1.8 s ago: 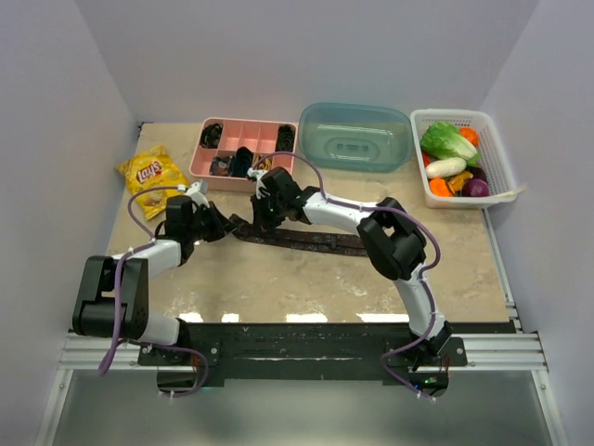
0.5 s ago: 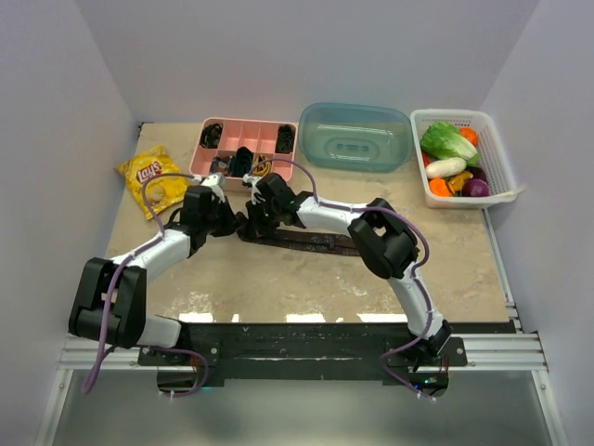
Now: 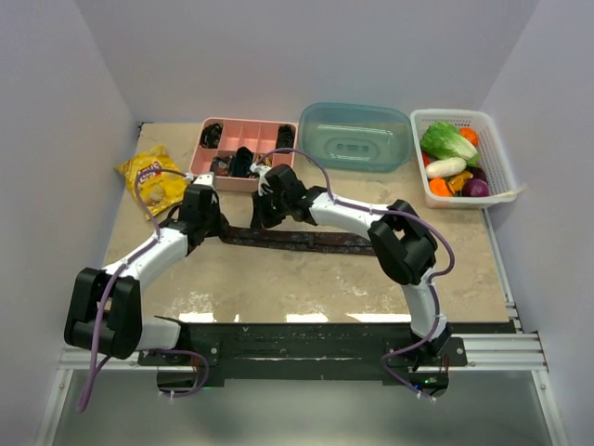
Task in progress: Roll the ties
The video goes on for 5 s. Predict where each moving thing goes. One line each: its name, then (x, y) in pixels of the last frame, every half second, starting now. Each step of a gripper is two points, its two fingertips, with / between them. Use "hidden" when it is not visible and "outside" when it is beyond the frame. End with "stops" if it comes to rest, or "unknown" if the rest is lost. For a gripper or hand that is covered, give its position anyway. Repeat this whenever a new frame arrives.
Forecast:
robot's left gripper: (220, 225)/(220, 225) (220, 226)/(221, 226) (231, 229)/(232, 229) (235, 232)/(240, 233) (238, 232)/(250, 234) (246, 230)/(256, 232) (249, 230)/(260, 232) (227, 221)/(241, 221) (231, 241)/(231, 241) (243, 257)/(243, 257) (248, 248)/(248, 248)
robot's right gripper: (253, 226)/(253, 226) (261, 224)/(261, 224) (261, 224)/(261, 224) (262, 224)/(262, 224) (262, 223)/(262, 223) (264, 224)/(264, 224) (267, 225)/(267, 225) (255, 220)/(261, 218) (245, 215)/(255, 211) (250, 215)/(251, 215) (248, 224)/(248, 224)

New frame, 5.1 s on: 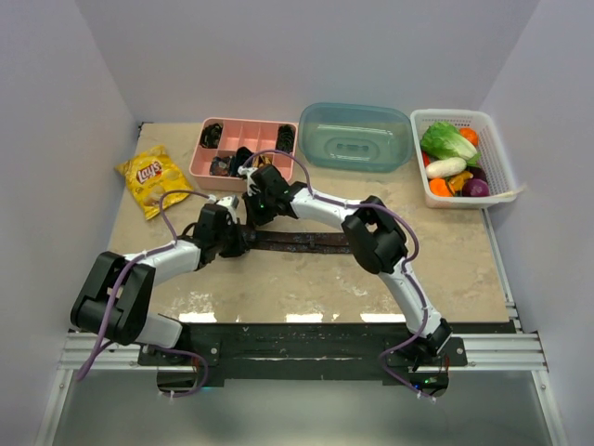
robot's left gripper: (248, 248)/(248, 248) (244, 249)/(244, 249) (230, 244)/(242, 242) (213, 231)/(232, 221) (222, 237)/(237, 228) (226, 237)/(236, 230) (237, 236)/(242, 233) (240, 235)/(240, 234) (238, 229)/(239, 229) (240, 225)/(241, 224) (236, 224)/(237, 224)
robot's right gripper: (248, 226)/(248, 226) (251, 226)/(251, 226) (256, 214)/(257, 214) (249, 213)/(250, 212) (251, 226)/(251, 226) (251, 232)/(252, 232) stops

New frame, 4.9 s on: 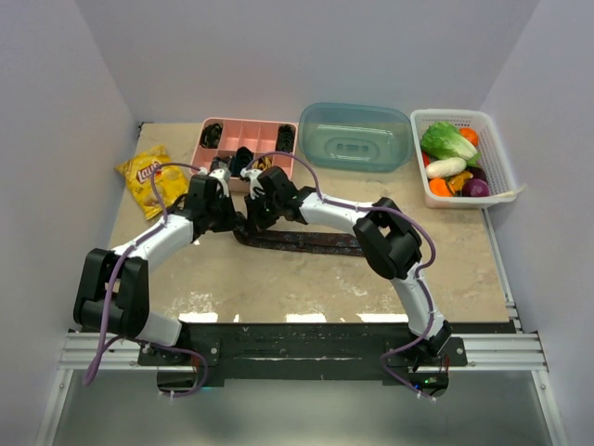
robot's left gripper: (238, 224)/(239, 224) (232, 226)/(233, 226) (227, 232)/(228, 232) (236, 235)/(237, 236) (245, 241)/(251, 243) (249, 239)/(272, 244) (230, 228)/(257, 226) (225, 242)/(243, 233) (227, 245)/(243, 235) (235, 246)/(244, 240) (243, 247)/(248, 243)
robot's right gripper: (247, 229)/(247, 229) (255, 224)/(255, 224) (272, 218)/(272, 217) (275, 217)/(276, 216) (280, 217)/(281, 217) (281, 217)/(281, 217) (272, 215)/(273, 215) (251, 226)/(252, 226) (254, 234)/(255, 233) (258, 237)/(258, 237) (258, 237)/(259, 236)

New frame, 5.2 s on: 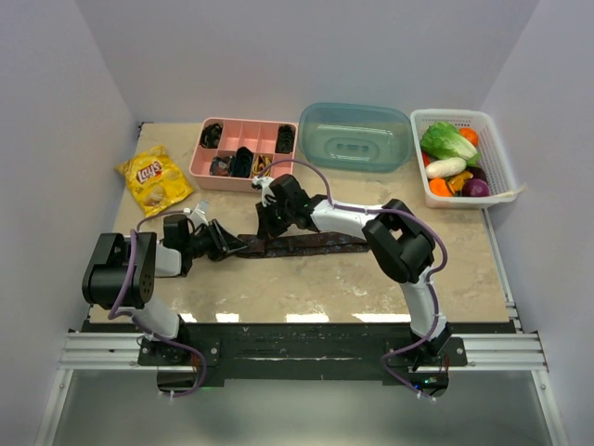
dark patterned tie: (305, 244) (304, 243) (302, 241) (300, 240) (299, 240) (290, 238) (283, 239) stops
robot's left gripper: (244, 247)/(247, 244) (240, 243)/(243, 241) (241, 237)/(246, 236) (245, 230)/(250, 230) (243, 229)/(248, 229) (233, 225)/(239, 225) (223, 229)/(229, 230) (232, 232)/(238, 234) (246, 234)/(256, 237) (240, 230)/(267, 234) (221, 221)/(246, 215)
robot's right gripper: (259, 235)/(259, 235) (261, 235)/(262, 234) (254, 235)/(255, 235) (253, 236)/(253, 236) (253, 236)/(254, 235) (261, 230)/(262, 229) (269, 223)/(269, 223) (274, 223)/(275, 222) (280, 225)/(280, 225) (276, 220)/(277, 219) (259, 221)/(260, 221)

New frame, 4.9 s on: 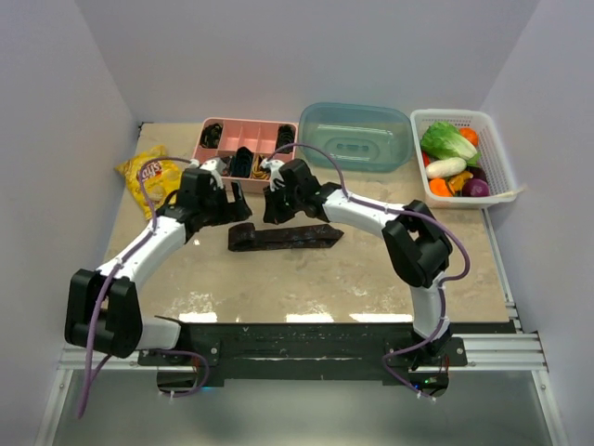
dark patterned tie: (284, 238) (284, 238) (283, 237) (283, 237) (284, 236) (286, 236) (286, 237) (282, 238) (278, 236) (272, 237) (266, 238)
robot's left gripper: (225, 217)/(251, 213) (212, 242)/(229, 229) (217, 244)/(232, 233) (229, 237)/(240, 231) (234, 234)/(239, 231) (237, 232)/(241, 230) (237, 229)/(243, 227) (234, 225)/(240, 224) (235, 220)/(242, 220) (240, 219)/(247, 220) (232, 219)/(239, 219)
robot's right gripper: (264, 220)/(264, 220) (248, 232)/(249, 232) (249, 237)/(250, 236) (249, 236)/(250, 236) (252, 231)/(252, 230) (254, 226)/(254, 226) (254, 226)/(255, 225) (254, 226)/(254, 226) (253, 227)/(253, 227) (251, 230)/(251, 230) (265, 226)/(265, 226)

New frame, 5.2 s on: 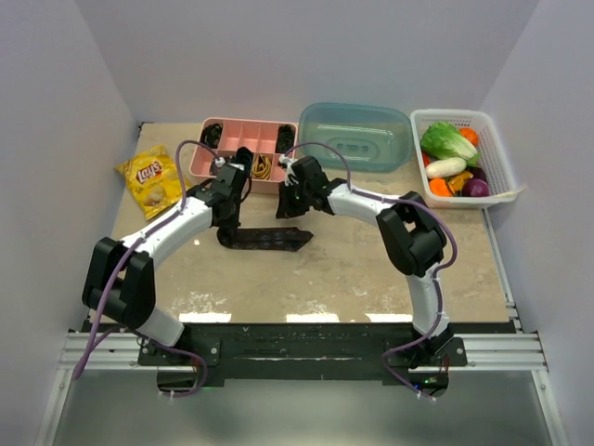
robot's left gripper: (223, 222)/(230, 223) (220, 229)/(226, 231) (236, 233)/(242, 235) (242, 231)/(262, 236) (239, 215)/(267, 217) (217, 228)/(235, 218) (211, 237)/(224, 224) (215, 245)/(227, 232) (223, 242)/(233, 232) (228, 239)/(235, 233) (234, 231)/(238, 228)
robot's right gripper: (277, 216)/(277, 216) (279, 215)/(280, 215) (279, 216)/(280, 216) (279, 216)/(280, 216) (277, 217)/(277, 216) (253, 228)/(254, 228) (246, 224)/(246, 223) (248, 230)/(249, 230) stops

